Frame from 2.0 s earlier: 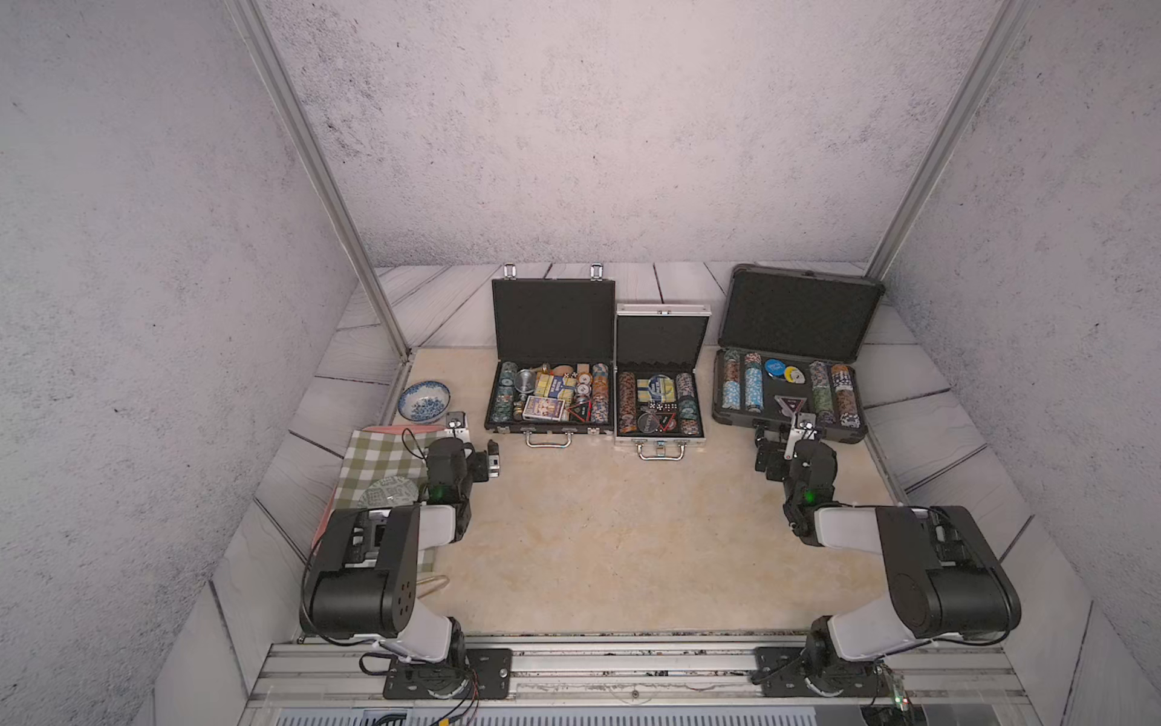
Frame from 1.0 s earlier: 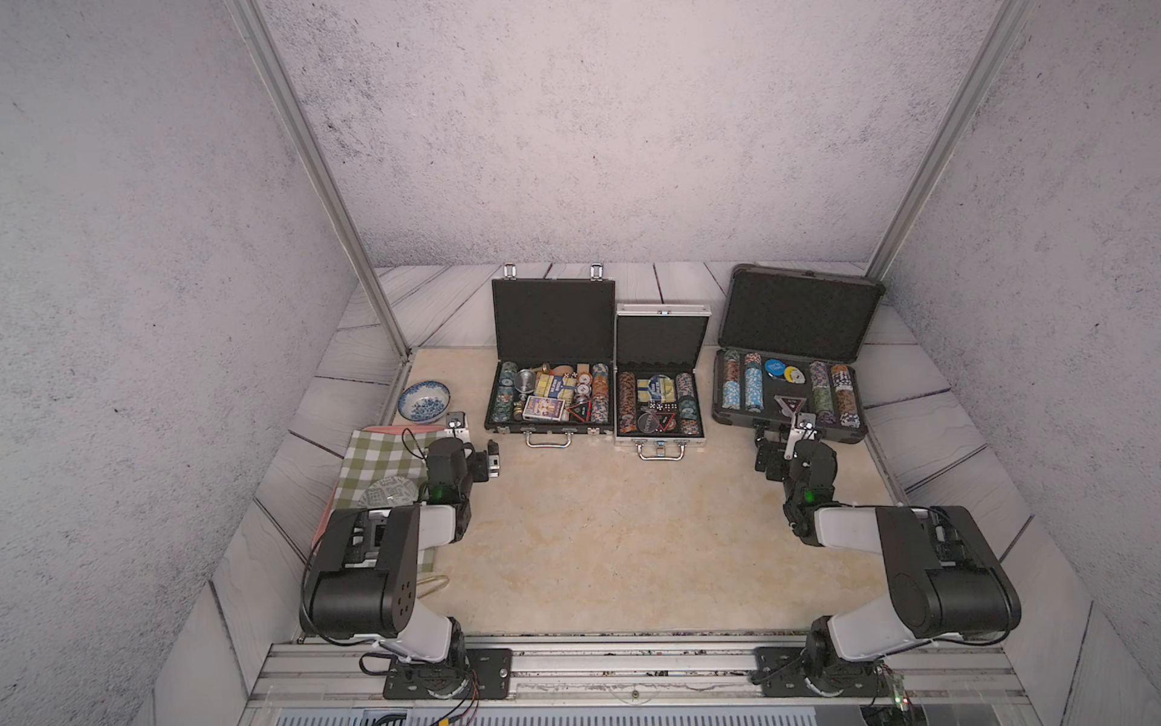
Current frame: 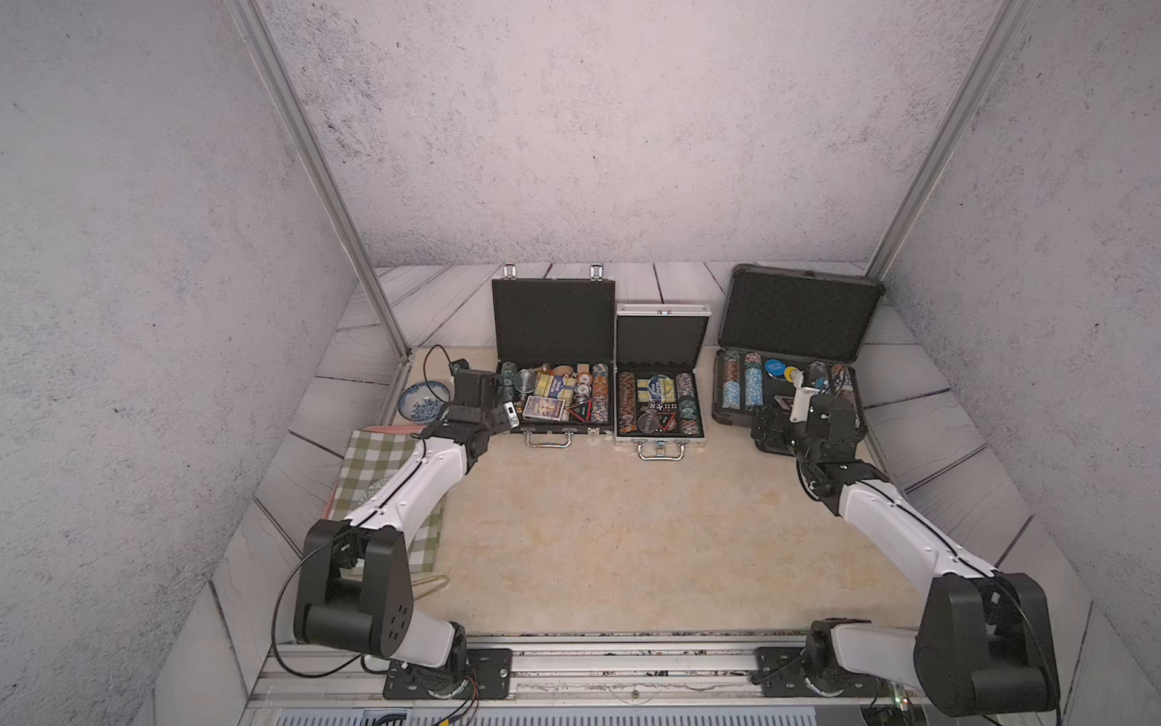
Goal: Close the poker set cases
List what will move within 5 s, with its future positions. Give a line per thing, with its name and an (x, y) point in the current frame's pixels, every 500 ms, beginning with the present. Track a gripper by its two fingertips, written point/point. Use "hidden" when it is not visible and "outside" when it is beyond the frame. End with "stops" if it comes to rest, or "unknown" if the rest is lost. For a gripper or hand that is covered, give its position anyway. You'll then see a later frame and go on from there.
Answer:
black poker case with silver latches: (551, 359) (551, 359) (551, 359) (551, 360) (550, 361) (545, 371) (538, 382) (532, 392) (538, 409) (542, 422) (544, 430)
robot's left gripper: (465, 419)/(504, 405) (506, 445)/(528, 440) (516, 444)/(533, 441) (521, 440)/(534, 439) (524, 440)/(532, 439) (516, 455)/(524, 453) (513, 480)/(519, 478) (522, 493)/(528, 492) (533, 512)/(539, 511) (530, 534)/(539, 532) (515, 512)/(539, 508)
robot's right gripper: (753, 408)/(795, 415) (725, 413)/(762, 418) (710, 414)/(746, 417) (704, 417)/(740, 418) (702, 420)/(738, 421) (704, 426)/(740, 425) (701, 431)/(737, 429) (693, 438)/(728, 434) (684, 444)/(718, 440) stops

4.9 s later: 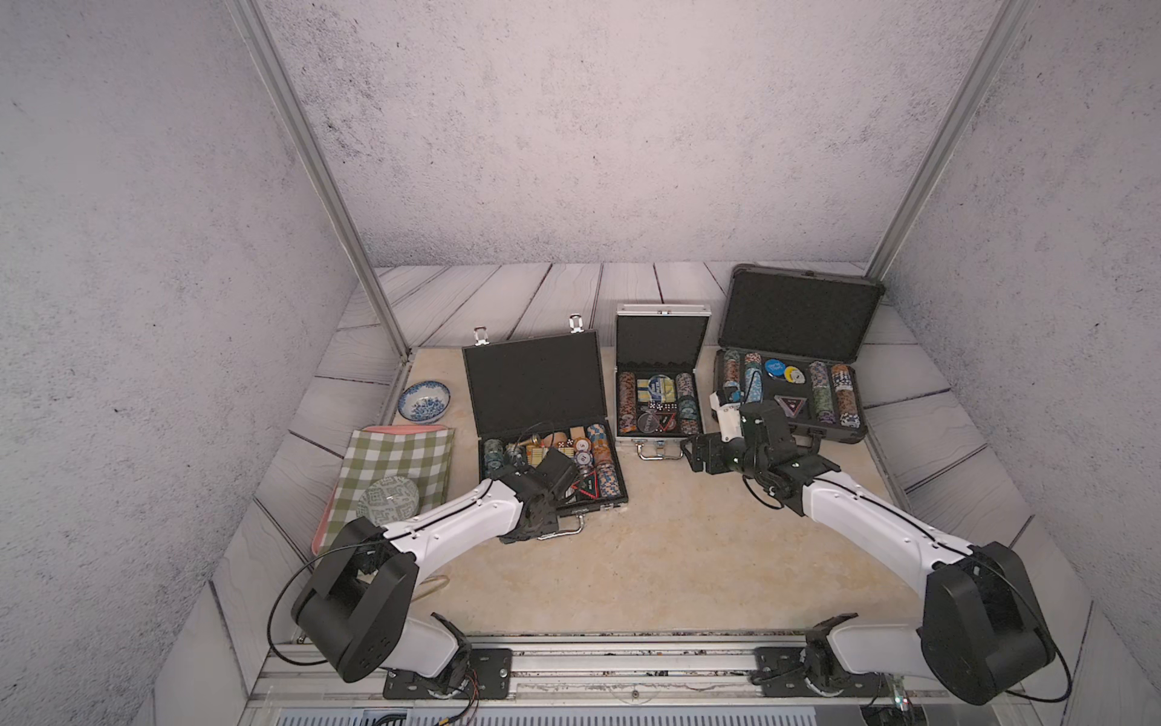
robot's left gripper: (515, 528)/(538, 523) (496, 454)/(520, 446) (477, 412)/(491, 408) (463, 401)/(476, 398) (464, 393)/(473, 391) (467, 393)/(475, 391) (470, 386)/(477, 385) (472, 385)/(475, 384) (472, 389)/(475, 388) (472, 393)/(475, 393) (470, 400)/(473, 400)
robot's right gripper: (681, 444)/(715, 440) (679, 445)/(713, 441) (674, 450)/(707, 445) (654, 446)/(685, 442) (641, 449)/(673, 443) (635, 452)/(666, 445) (627, 453)/(658, 445) (625, 455)/(656, 447) (625, 449)/(657, 444) (614, 407)/(644, 402) (607, 387)/(628, 381)

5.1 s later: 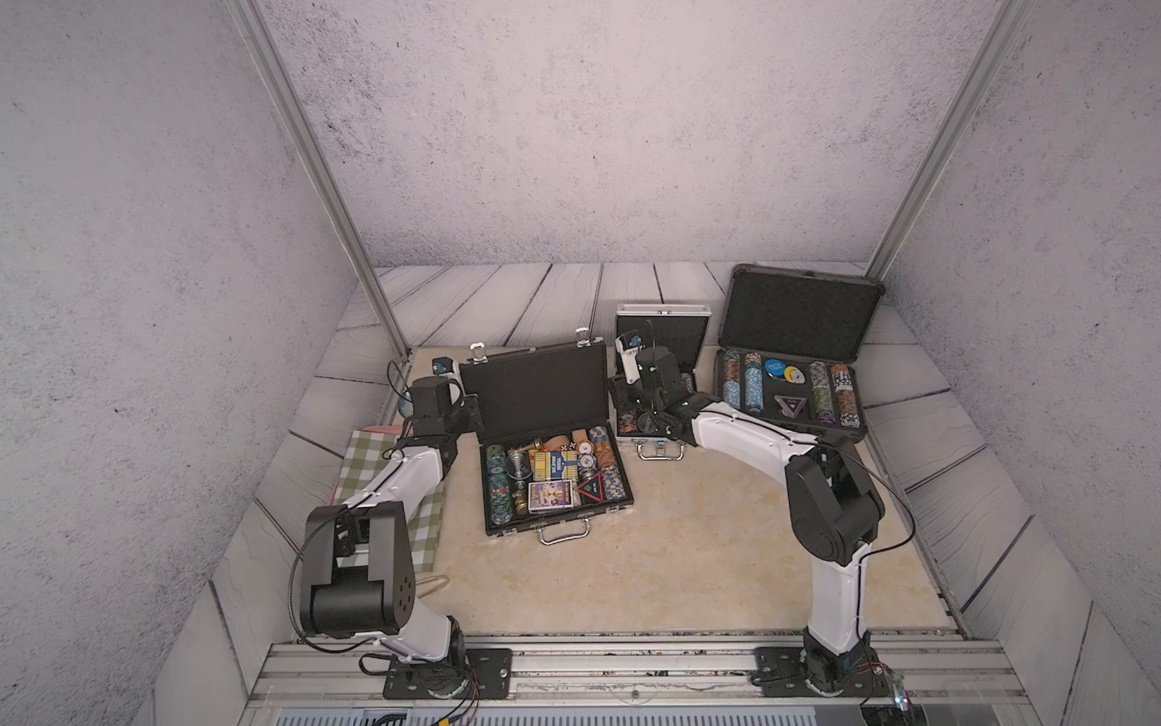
black poker case with silver latches: (546, 437) (546, 437) (546, 437) (546, 439) (548, 442) (548, 444) (548, 447) (549, 450) (550, 453) stops
robot's left gripper: (470, 401)/(473, 401) (470, 401)/(473, 401) (470, 401)/(473, 401) (470, 402)/(473, 402) (470, 408)/(486, 405) (484, 448)/(493, 443) (525, 480)/(530, 475) (545, 461)/(547, 457) (537, 420)/(539, 416) (530, 416)/(539, 405) (528, 416)/(540, 401)
robot's right gripper: (605, 381)/(625, 375) (598, 373)/(612, 368) (601, 371)/(604, 370) (601, 372)/(603, 371) (606, 378)/(608, 377) (608, 380)/(610, 379) (611, 385)/(613, 384) (613, 391)/(615, 390) (614, 394)/(616, 392) stops

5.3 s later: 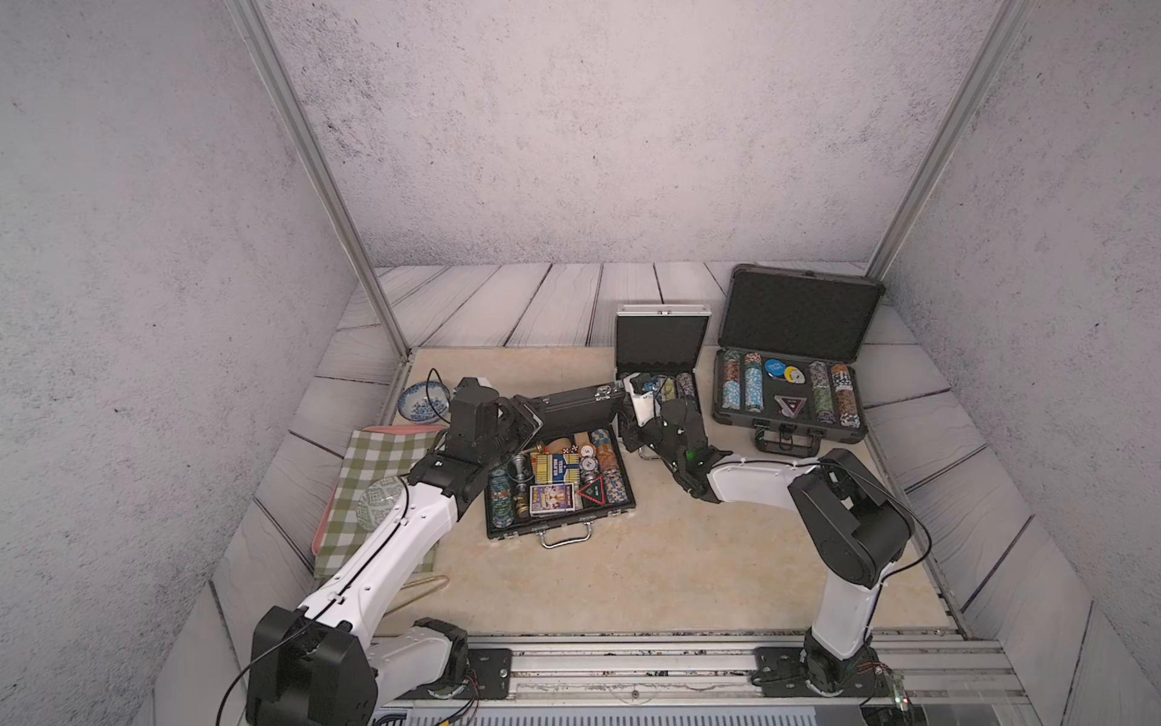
robot's left gripper: (529, 419)/(543, 403) (530, 431)/(543, 414) (533, 450)/(546, 432) (537, 475)/(550, 457) (535, 504)/(550, 486) (548, 479)/(563, 463) (540, 459)/(555, 448) (565, 462)/(580, 455) (604, 476)/(612, 476) (605, 492)/(611, 494) (605, 495)/(609, 497)
robot's right gripper: (617, 405)/(619, 404) (632, 445)/(641, 442) (636, 452)/(649, 450) (627, 460)/(639, 463) (627, 466)/(638, 471) (630, 476)/(641, 481) (637, 492)/(648, 497) (644, 499)/(657, 503) stops

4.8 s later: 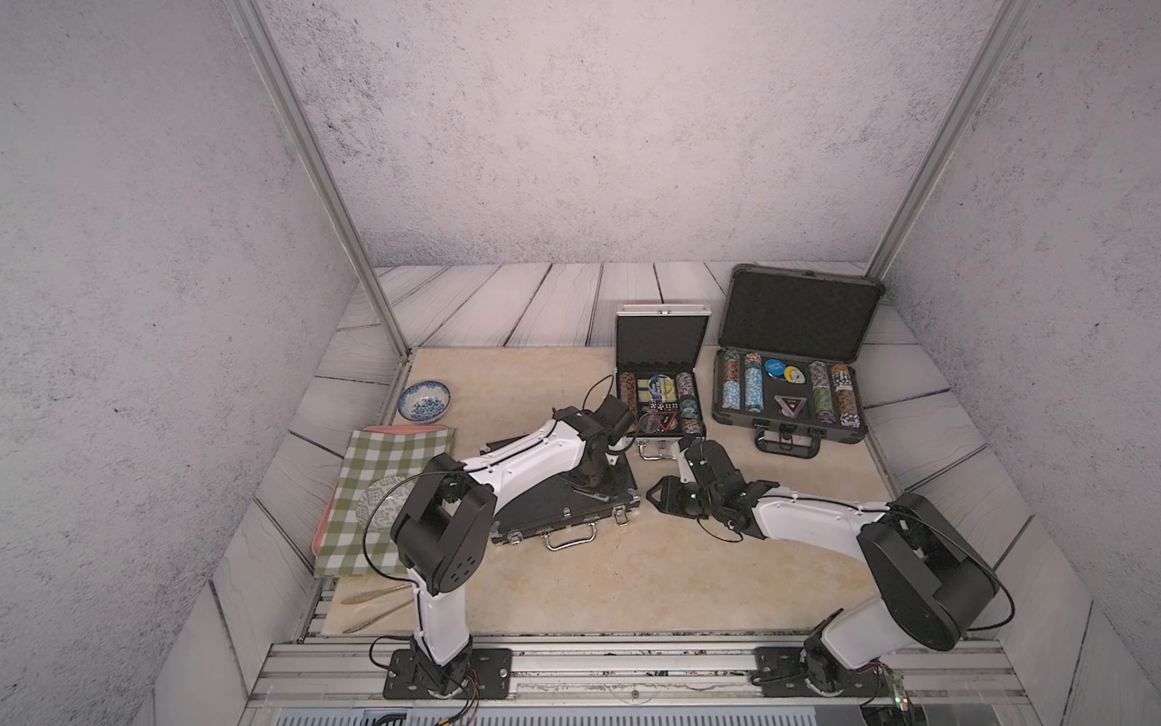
robot's left gripper: (605, 496)/(611, 497) (605, 496)/(608, 497) (605, 495)/(608, 496) (605, 495)/(607, 496) (604, 495)/(607, 496) (604, 495)/(606, 496) (589, 499)/(591, 500) (569, 504)/(572, 504) stops
robot's right gripper: (647, 495)/(660, 498) (644, 495)/(654, 497) (627, 515)/(632, 515) (626, 524)/(630, 524) (623, 521)/(630, 522) (625, 507)/(644, 518) (621, 500)/(641, 525) (607, 484)/(628, 516) (602, 489)/(623, 521) stops

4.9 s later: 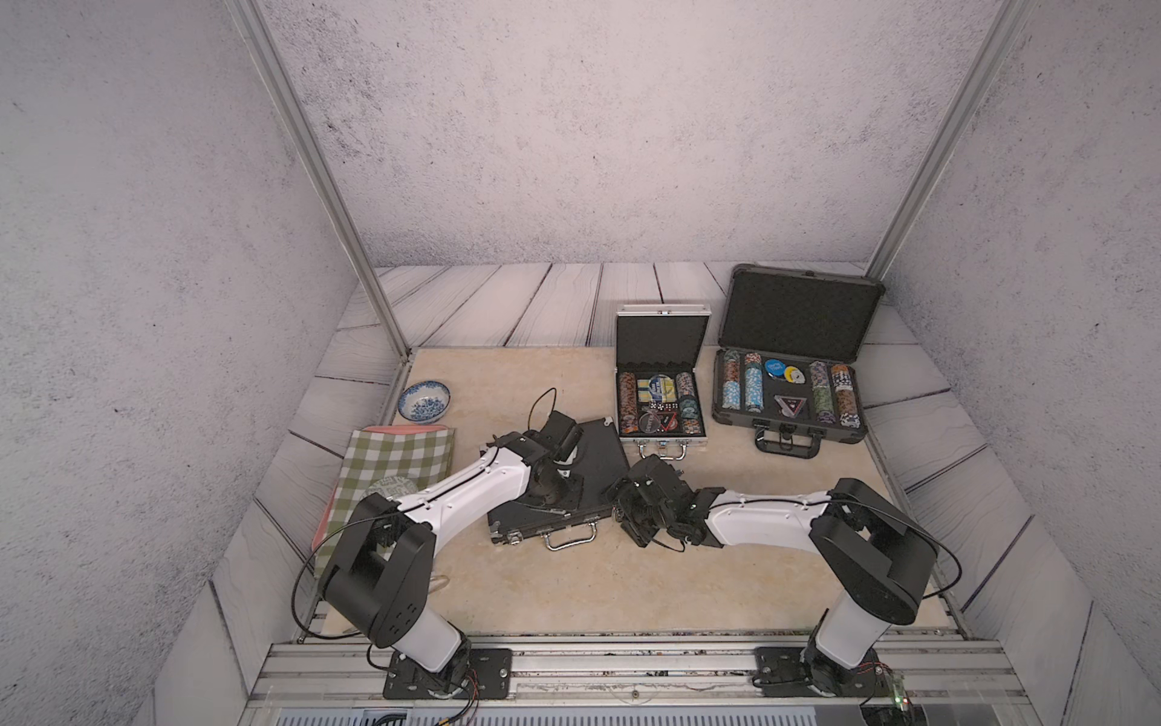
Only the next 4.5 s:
robot's left gripper: (566, 505)/(567, 505) (565, 504)/(567, 505) (565, 504)/(566, 504) (564, 504)/(565, 504) (563, 503)/(564, 503) (563, 503)/(564, 503) (563, 503)/(564, 503) (562, 503)/(563, 503) (558, 506)/(561, 507) (529, 498)/(543, 498)
robot's right gripper: (601, 493)/(621, 523) (596, 490)/(612, 517) (596, 490)/(613, 519) (597, 491)/(613, 514) (598, 488)/(618, 511) (604, 484)/(626, 504) (601, 481)/(621, 503) (601, 479)/(617, 500) (600, 480)/(621, 500) (608, 493)/(634, 499)

